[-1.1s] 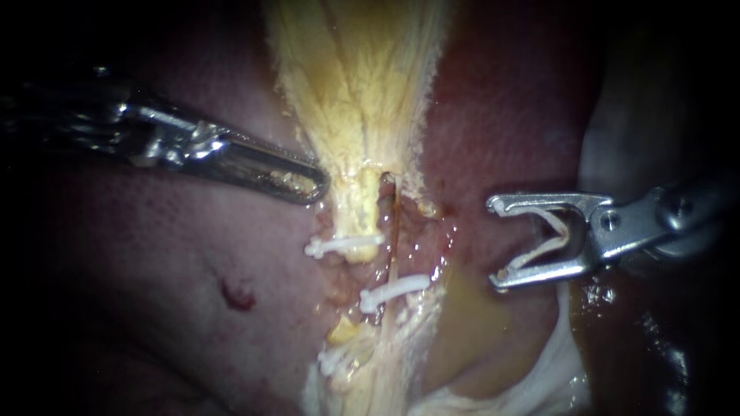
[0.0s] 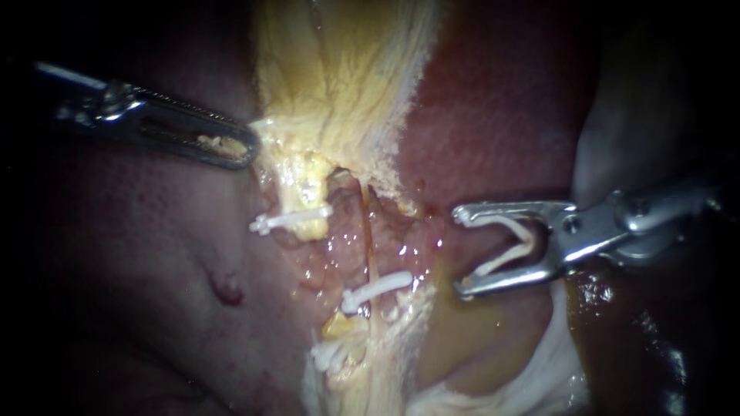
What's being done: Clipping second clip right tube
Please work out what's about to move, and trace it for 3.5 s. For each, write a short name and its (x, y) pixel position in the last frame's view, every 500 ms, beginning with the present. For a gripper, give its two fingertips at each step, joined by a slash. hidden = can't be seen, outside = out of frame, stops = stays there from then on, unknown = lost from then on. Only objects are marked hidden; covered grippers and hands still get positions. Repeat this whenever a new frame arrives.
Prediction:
white surgical clip: (498, 247) (438, 272) (429, 263) (408, 265) (384, 270) (383, 282) (381, 293) (380, 302)
white locked surgical clip: (378, 290) (378, 290) (378, 290) (378, 290) (378, 290) (377, 296) (376, 302) (375, 307)
right gripper: (456, 214)/(458, 290) (398, 242)/(397, 313) (394, 236)/(392, 298) (374, 240)/(371, 300) (349, 246)/(346, 306) (343, 259)/(346, 319) (338, 273)/(346, 332) (333, 283)/(346, 342)

